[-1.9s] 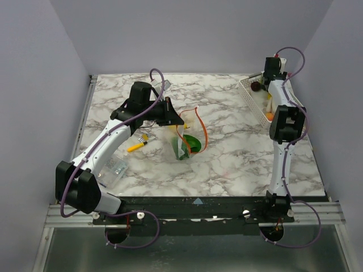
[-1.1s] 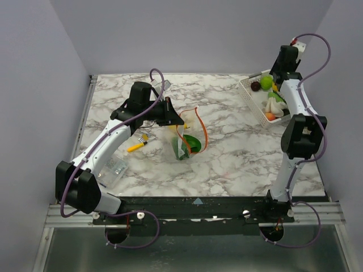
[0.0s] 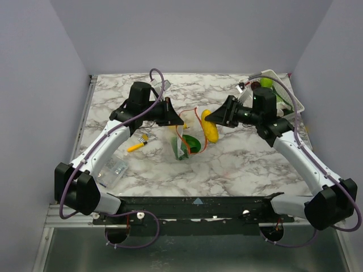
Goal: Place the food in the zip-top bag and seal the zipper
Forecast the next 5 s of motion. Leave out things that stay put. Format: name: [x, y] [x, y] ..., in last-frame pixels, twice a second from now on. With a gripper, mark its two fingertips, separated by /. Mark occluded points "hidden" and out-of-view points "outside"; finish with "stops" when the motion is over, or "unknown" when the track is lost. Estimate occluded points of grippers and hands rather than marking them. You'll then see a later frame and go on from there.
long yellow squash: [210, 126] [190, 132] [193, 131] [181, 131] [178, 132] stops
robot's right gripper: [207, 119]/[211, 121] [185, 124]/[192, 126] [190, 125]/[197, 126] [179, 124]/[195, 126] [187, 121]/[202, 123] [223, 112]/[235, 115] [263, 109]/[270, 113] [266, 110]/[273, 113] stops

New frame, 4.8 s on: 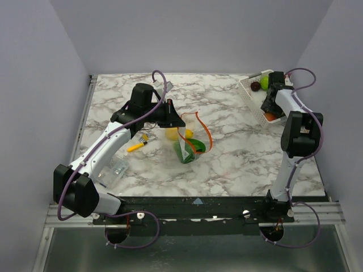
orange peach: [271, 116] [269, 116] [271, 116] [271, 115] [269, 117] [268, 117] [271, 107] [250, 105] [210, 115] [190, 124] [180, 132]
robot's right gripper: [267, 112]/[275, 116] [271, 108]/[273, 109] [266, 106]/[276, 111] [266, 113]/[276, 117] [264, 115]/[276, 119] [265, 115]/[274, 117] [269, 104]/[278, 108] [259, 98]/[267, 102] [207, 113]/[215, 113] [192, 121]/[200, 122] [187, 124]/[200, 126]

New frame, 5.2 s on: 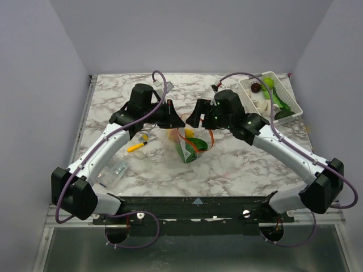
dark purple fig: [256, 88] hidden hidden [256, 88] [256, 88] [255, 88] [254, 88] [253, 88] [251, 88] stops
robot's right gripper: [188, 121]/[202, 122] [228, 94]/[243, 100] [272, 100]/[279, 107] [282, 96]/[286, 102] [283, 106]/[286, 111] [284, 107]/[288, 114] [282, 101]/[285, 107] [277, 101]/[282, 109] [283, 98]/[288, 106] [282, 104]/[286, 110] [280, 104]/[285, 113]

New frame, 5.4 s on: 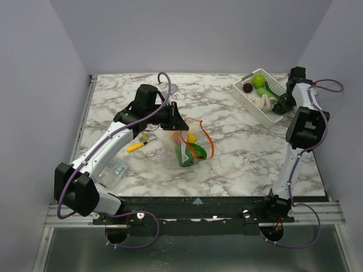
dark green avocado: [281, 108] [282, 103] [265, 104] [222, 112] [206, 134] [196, 141] [195, 140] stops
robot's right gripper: [282, 108]/[282, 110] [288, 98]/[289, 101] [266, 98]/[269, 102] [224, 114]/[227, 115] [207, 140]/[209, 140] [199, 143]/[203, 143] [195, 138]/[199, 139] [191, 135]/[202, 135] [201, 129]/[210, 129] [245, 98]/[256, 105] [253, 85]/[262, 92]

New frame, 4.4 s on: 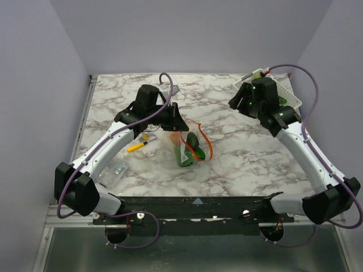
dark purple fig: hidden [247, 88] [248, 88] [248, 88] [248, 88] [247, 88] [255, 79] [237, 106] [223, 122] [206, 134] hidden
robot's right gripper: [231, 102]/[242, 107] [253, 90]/[262, 97] [249, 77]/[258, 85] [248, 85]/[256, 92] [245, 82]/[252, 90] [248, 85]/[250, 88] [255, 78]/[259, 81] [250, 106]/[254, 109] [224, 121]/[228, 122] [197, 142]/[200, 142] [191, 135]/[196, 134]

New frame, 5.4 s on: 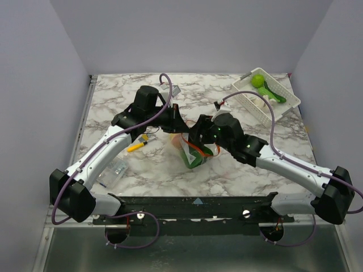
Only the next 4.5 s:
clear zip-top bag with orange zipper: [193, 146] [192, 146] [192, 146] [191, 146] [188, 146] [186, 145] [183, 143] [181, 146] [182, 149] [183, 152]
long yellow squash: [178, 137] hidden hidden hidden hidden [196, 152] [193, 152] [192, 156] [193, 160] [195, 164]
dark green avocado: [196, 146] [196, 146] [195, 145] [195, 146] hidden [191, 145] [189, 143] [187, 146] [188, 149] [190, 152]
dark purple fig: hidden [192, 133] [192, 132] [194, 133] hidden hidden [195, 135] [195, 139] [197, 143] [199, 147]
green leafy vegetable: [195, 156] [193, 158] [193, 158] [191, 159] [186, 159] [180, 153] [174, 150] [170, 151] [171, 154] [172, 157]
robot's left gripper: [190, 130]/[190, 130] [189, 130]/[189, 130] [189, 129]/[189, 129] [191, 131]/[191, 131] [192, 135]/[202, 144] [189, 135]/[197, 141] [185, 135]/[185, 135] [181, 136]/[181, 136] [183, 140]/[183, 140] [185, 143]/[185, 143]
robot's right gripper: [188, 131]/[199, 132] [198, 134]/[209, 134] [206, 143]/[214, 142] [203, 144]/[203, 144] [198, 136]/[198, 136] [197, 134]/[197, 134] [198, 125]/[212, 127] [215, 127]/[223, 118] [213, 138]/[216, 127] [205, 143]/[207, 133]

